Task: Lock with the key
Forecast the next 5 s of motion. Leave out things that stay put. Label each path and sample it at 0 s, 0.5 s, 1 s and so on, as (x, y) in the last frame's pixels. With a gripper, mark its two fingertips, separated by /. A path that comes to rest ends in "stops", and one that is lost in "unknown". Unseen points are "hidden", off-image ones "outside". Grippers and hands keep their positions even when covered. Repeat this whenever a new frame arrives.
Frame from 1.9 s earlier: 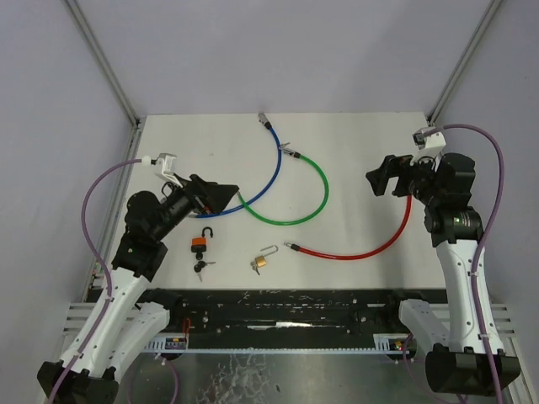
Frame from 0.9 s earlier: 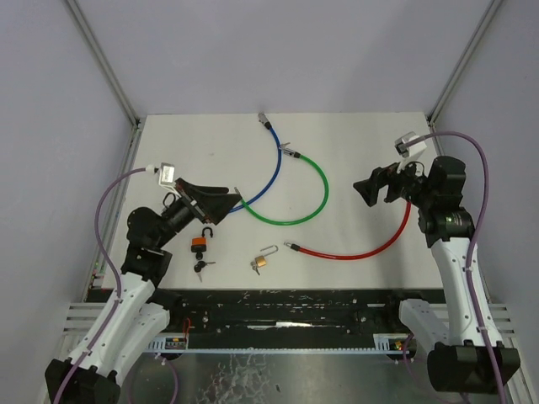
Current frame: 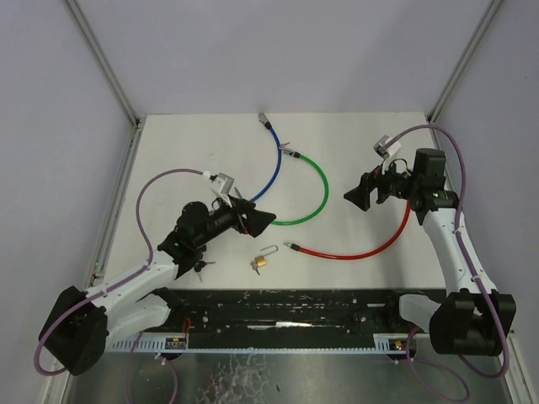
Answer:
green cable lock: (305, 219) (305, 219) (305, 219) (305, 219) (305, 219) (304, 219) (305, 221) (307, 226) (310, 234) (314, 244) (319, 258)
robot's left gripper: (258, 205)/(277, 215) (261, 201)/(284, 203) (241, 197)/(264, 191) (235, 198)/(244, 192) (238, 200)/(246, 195) (244, 194)/(245, 194) (243, 183)/(245, 182) (244, 183)/(246, 183) (247, 184)/(248, 184) (262, 196)/(263, 196) (270, 212)/(271, 211)
robot's right gripper: (345, 195)/(361, 179) (348, 203)/(367, 189) (343, 202)/(361, 188) (339, 203)/(356, 189) (335, 206)/(351, 192) (331, 200)/(346, 187) (313, 158)/(325, 148) (311, 175)/(318, 170) (317, 173)/(318, 172) (332, 187)/(333, 187) (337, 203)/(342, 199)

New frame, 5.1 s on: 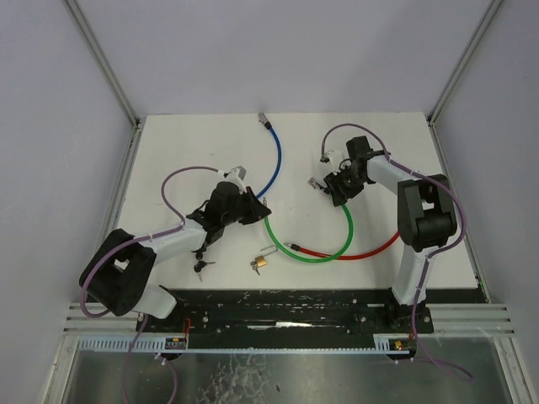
green cable lock: (320, 260) (320, 259) (320, 257) (319, 255) (318, 254) (318, 253) (318, 253) (317, 252) (316, 252) (314, 252) (315, 248)
robot's right gripper: (336, 205)/(344, 198) (306, 199)/(313, 184) (270, 233)/(275, 222) (267, 233)/(267, 232) (266, 230)/(266, 229) (266, 230)/(266, 230) (266, 230)/(266, 230) (278, 235)/(278, 220) (329, 190)/(342, 179) (340, 201)/(346, 198) (341, 196)/(341, 196)

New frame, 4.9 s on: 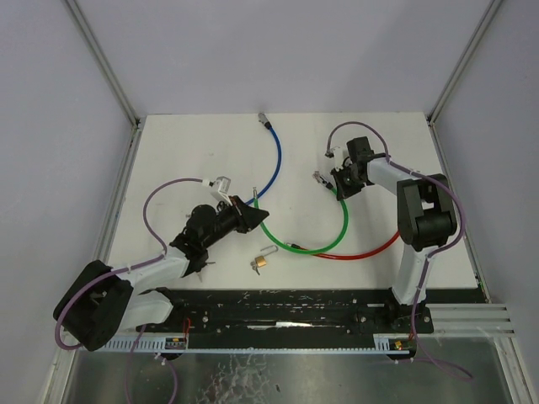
green cable lock: (314, 252) (323, 221) (315, 217) (317, 216) (311, 219) (305, 225) (305, 234) (297, 229) (292, 226) (294, 226) (299, 232)
robot's left gripper: (267, 212)/(269, 212) (253, 210)/(268, 207) (239, 183)/(258, 184) (229, 198)/(253, 196) (277, 176)/(293, 182) (323, 175)/(331, 180) (333, 174)/(334, 175) (319, 166)/(320, 167) (319, 177)/(321, 178) (320, 178)/(321, 179) (306, 168)/(315, 181)
robot's right gripper: (341, 198)/(341, 198) (346, 150)/(346, 150) (337, 145)/(337, 145) (340, 148)/(340, 148) (334, 150)/(334, 150) (327, 149)/(327, 149) (324, 152)/(324, 152) (317, 166)/(326, 149) (309, 164)/(315, 148) (308, 154)/(308, 153) (305, 159)/(305, 159)

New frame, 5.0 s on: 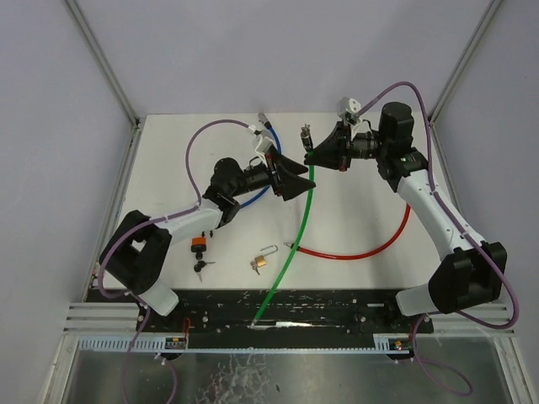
green cable lock: (300, 232) (297, 237) (298, 240) (295, 241) (279, 240) (255, 245) (254, 249) stops
robot's left gripper: (308, 168)/(315, 181) (319, 171)/(320, 178) (320, 172)/(320, 177) (319, 174)/(319, 176) (286, 167)/(288, 170) (264, 183)/(266, 186) (264, 187)/(266, 190) (265, 188)/(267, 190) (264, 188)/(266, 190) (263, 188)/(265, 191) (258, 190)/(260, 193)
robot's right gripper: (304, 159)/(304, 158) (304, 158)/(303, 158) (304, 160)/(304, 160) (304, 167)/(302, 155) (332, 180)/(340, 149) (329, 189)/(332, 158) (315, 184)/(316, 166) (311, 179)/(312, 171) (311, 178)/(312, 175) (310, 176)/(310, 176) (306, 178)/(306, 178)

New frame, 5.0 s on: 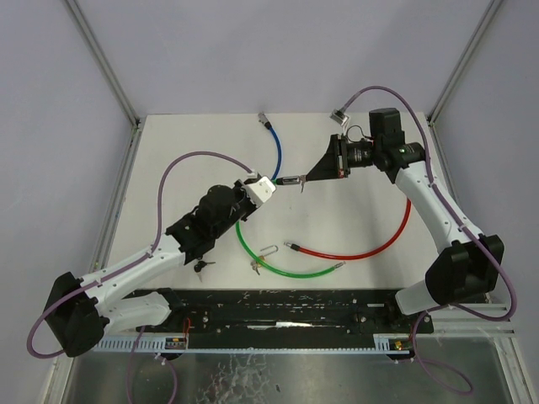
robot's left gripper: (258, 190)/(260, 193) (260, 190)/(262, 192) (265, 192)/(267, 195) (269, 193)/(271, 195) (270, 193)/(272, 195) (269, 192)/(271, 195) (269, 193)/(271, 195) (269, 193)/(271, 195) (267, 189)/(269, 192) (259, 188)/(261, 191) (260, 186)/(262, 189)
robot's right gripper: (306, 178)/(306, 178) (307, 171)/(309, 172) (330, 195)/(334, 165) (321, 197)/(320, 173) (317, 191)/(316, 180) (317, 195)/(317, 177) (317, 193)/(317, 178) (316, 190)/(316, 183) (312, 183)/(313, 178) (304, 181)/(306, 180) (306, 175)/(311, 171)

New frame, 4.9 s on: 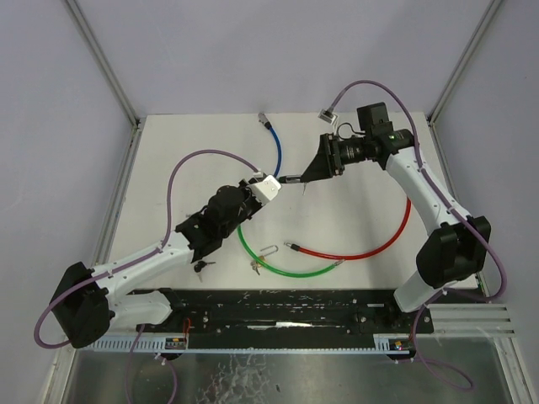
green cable lock: (250, 252) (253, 252) (255, 252) (255, 252) (254, 243) (251, 217) (247, 189) (242, 162) (247, 159) (245, 156) (242, 146)
robot's left gripper: (258, 188)/(261, 190) (263, 187)/(266, 190) (266, 189)/(268, 191) (266, 189)/(268, 191) (264, 184)/(266, 186) (255, 143)/(258, 145) (249, 117)/(253, 118) (232, 102)/(235, 102) (235, 96)/(238, 96) (232, 95)/(236, 95) (226, 88)/(230, 88)
robot's right gripper: (301, 179)/(305, 177) (321, 188)/(323, 167) (314, 185)/(314, 174) (312, 183)/(312, 175) (323, 187)/(327, 161) (324, 191)/(327, 168) (323, 173)/(331, 154) (337, 173)/(350, 165) (335, 169)/(343, 169) (328, 169)/(335, 166) (323, 170)/(329, 167)

